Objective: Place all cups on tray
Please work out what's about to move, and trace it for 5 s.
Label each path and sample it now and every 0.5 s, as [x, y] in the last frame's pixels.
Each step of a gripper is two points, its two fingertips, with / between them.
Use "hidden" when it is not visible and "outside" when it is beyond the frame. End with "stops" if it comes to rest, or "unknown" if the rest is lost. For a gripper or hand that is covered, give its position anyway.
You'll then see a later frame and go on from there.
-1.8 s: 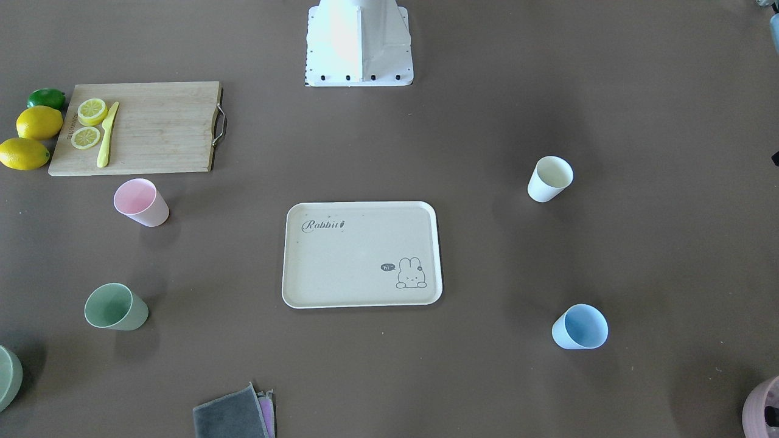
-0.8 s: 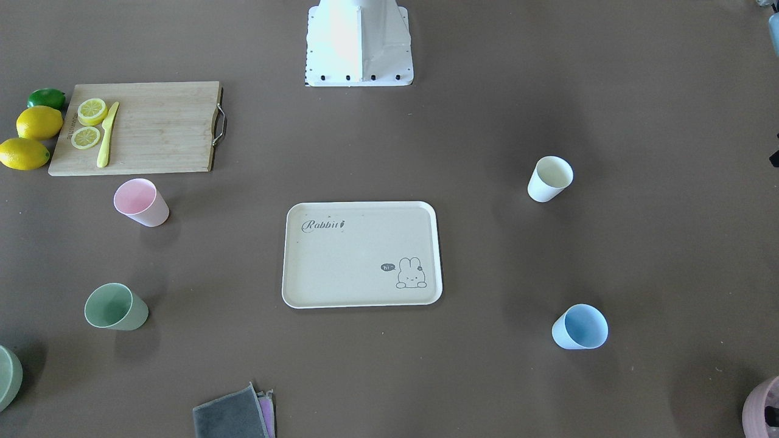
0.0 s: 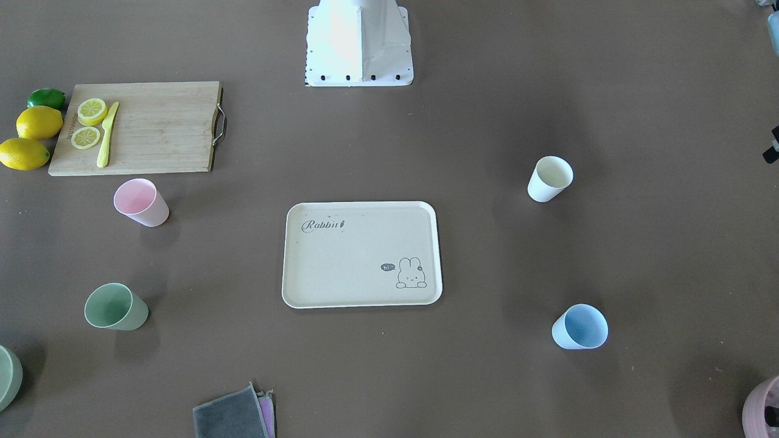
pink cup: [141, 202] [141, 202] [141, 202] [141, 202] [141, 202] [160, 202] [196, 203] [232, 203] [269, 206] [306, 212] [307, 214]
cream cup: [550, 179] [550, 179] [550, 179] [550, 179] [550, 179] [550, 179] [550, 179] [550, 179] [534, 181] [495, 187] [449, 208]
robot's left gripper: outside/[767, 161] outside/[763, 157] [767, 166]/[725, 153] [705, 173]/[665, 160] [652, 182]/[613, 171] [637, 183]/[599, 173] [618, 185]/[581, 176] [591, 179]/[557, 171] [574, 179]/[553, 174] [511, 191]/[510, 191] [435, 221]/[434, 221]
robot's right gripper: outside outside outside [46, 178]/outside [128, 193]/[84, 209] [139, 200]/[102, 214] [143, 197]/[136, 200] [189, 206]/[188, 207] [262, 211]/[260, 212] [290, 215]/[288, 216] [294, 219]/[260, 228]

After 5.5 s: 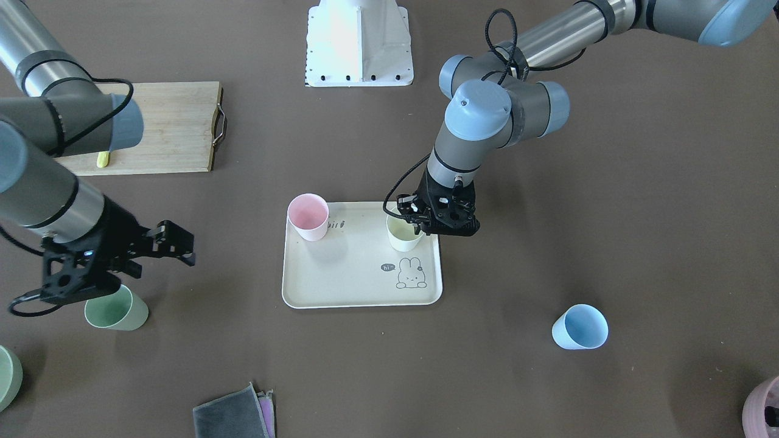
green cup: [116, 307] [117, 304] [118, 301] [134, 298] [212, 291] [281, 272] [297, 266] [307, 263] stops
blue cup: [579, 327] [579, 327] [579, 327] [579, 327] [579, 327] [579, 327] [579, 327] [562, 323] [498, 306] [434, 290] [412, 283]
robot's left gripper: [424, 232]/[416, 232] [483, 250]/[438, 245] [542, 264]/[490, 260] [651, 293]/[592, 287] [683, 314]/[630, 309] [643, 314]/[596, 312] [625, 318]/[581, 316] [622, 324]/[583, 322] [579, 324]/[577, 324] [460, 295]/[459, 295] [412, 270]/[411, 270]
robot's right gripper: [193, 262]/[144, 273] [97, 311]/[48, 320] [113, 299]/[67, 307] [110, 300]/[95, 303] [179, 305]/[178, 305] [266, 276]/[265, 276] [302, 262]/[285, 265] [315, 255]/[269, 263] [251, 268]/[203, 275] [138, 281]/[89, 289] [87, 280]/[38, 289]

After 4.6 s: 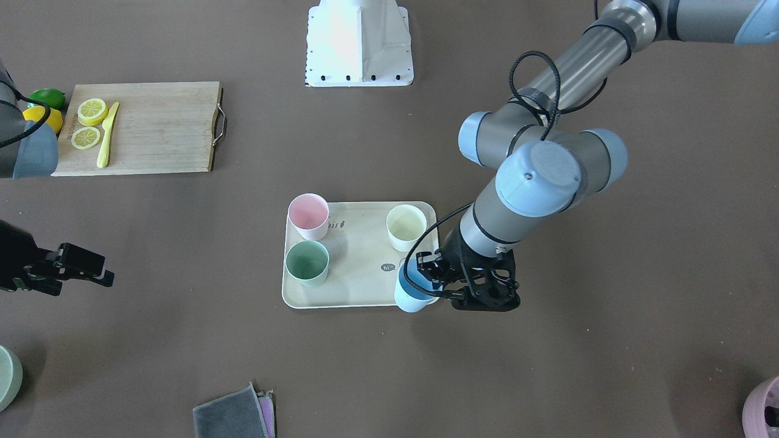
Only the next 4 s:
blue cup: [417, 286] [410, 282] [403, 279] [396, 275] stops
robot's left gripper: [438, 286]/[436, 286] [414, 270]/[412, 270] [513, 272]/[468, 267] [646, 229]/[594, 220] outside/[736, 182] outside/[773, 158] outside/[773, 154] stops
robot's right gripper: [114, 281]/[65, 290] [87, 279]/[38, 289] [73, 282]/[23, 290] outside outside outside outside stops

